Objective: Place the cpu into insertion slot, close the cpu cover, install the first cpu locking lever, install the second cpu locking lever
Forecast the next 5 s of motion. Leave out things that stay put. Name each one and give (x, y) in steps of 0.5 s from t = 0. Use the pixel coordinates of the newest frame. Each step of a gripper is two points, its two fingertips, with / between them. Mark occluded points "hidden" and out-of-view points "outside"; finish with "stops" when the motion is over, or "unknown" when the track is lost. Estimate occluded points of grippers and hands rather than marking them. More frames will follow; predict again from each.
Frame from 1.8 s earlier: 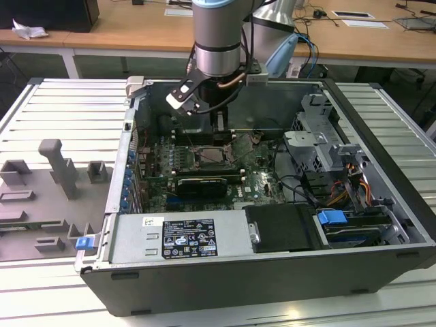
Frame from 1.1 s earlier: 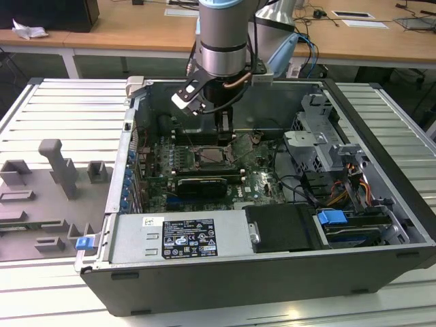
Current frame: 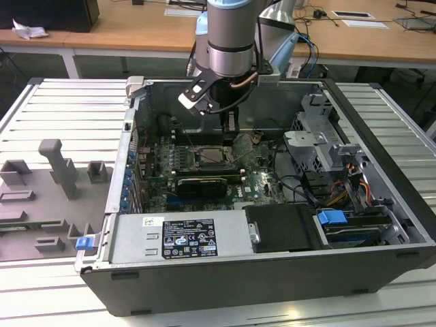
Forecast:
gripper: (224, 148)/(224, 148) (224, 148)/(224, 148) (225, 148)/(225, 148) (227, 146)/(226, 146) (227, 141)/(227, 141) (230, 140)/(229, 139) (237, 139)/(237, 139) (242, 140)/(242, 140) (250, 140)/(250, 140) (257, 141)/(256, 141) (255, 143)/(255, 143)

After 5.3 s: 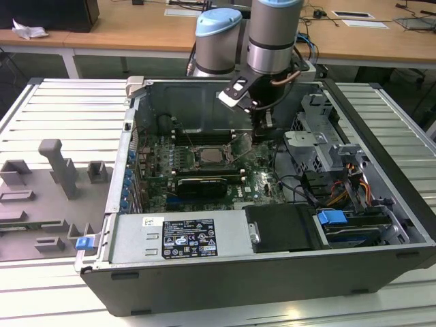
metal cpu socket cover: (240, 147) (238, 146) (235, 145) (231, 145) (221, 150) (212, 155) stops
gripper: (252, 143)/(252, 143) (249, 143)/(249, 143) (246, 143)/(246, 143) (241, 143)/(241, 143) (233, 144)/(233, 144) (223, 146)/(223, 146) (220, 149)/(220, 149) (215, 150)/(215, 150) (211, 150)/(211, 150) stops

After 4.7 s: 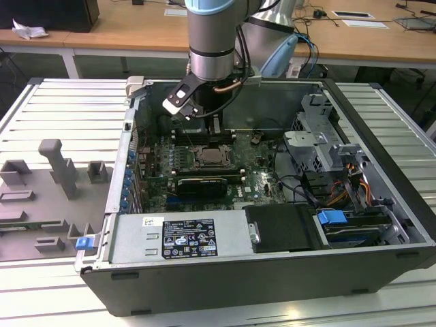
gripper: (208, 151)/(208, 150) (207, 150)/(207, 150) (208, 149)/(207, 149) (208, 147)/(208, 147) (208, 147)/(208, 147) (208, 146)/(208, 146) (208, 144)/(208, 144) (208, 142)/(208, 142) (208, 139)/(208, 139) stops

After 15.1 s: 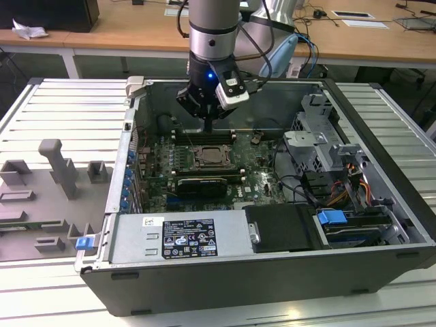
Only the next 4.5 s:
thin metal cpu locking lever: (187, 136) (187, 136) (187, 136) (187, 136) (187, 136) (187, 136) (190, 136) (203, 139) (208, 140) (208, 140)
gripper: (203, 135)/(203, 135) (202, 135)/(202, 135) (202, 135)/(202, 135) (188, 136)/(187, 136) (178, 137)/(178, 137) (171, 136)/(171, 136) (172, 134)/(171, 134) (174, 134)/(173, 134) (178, 134)/(178, 134) (180, 134)/(179, 134)

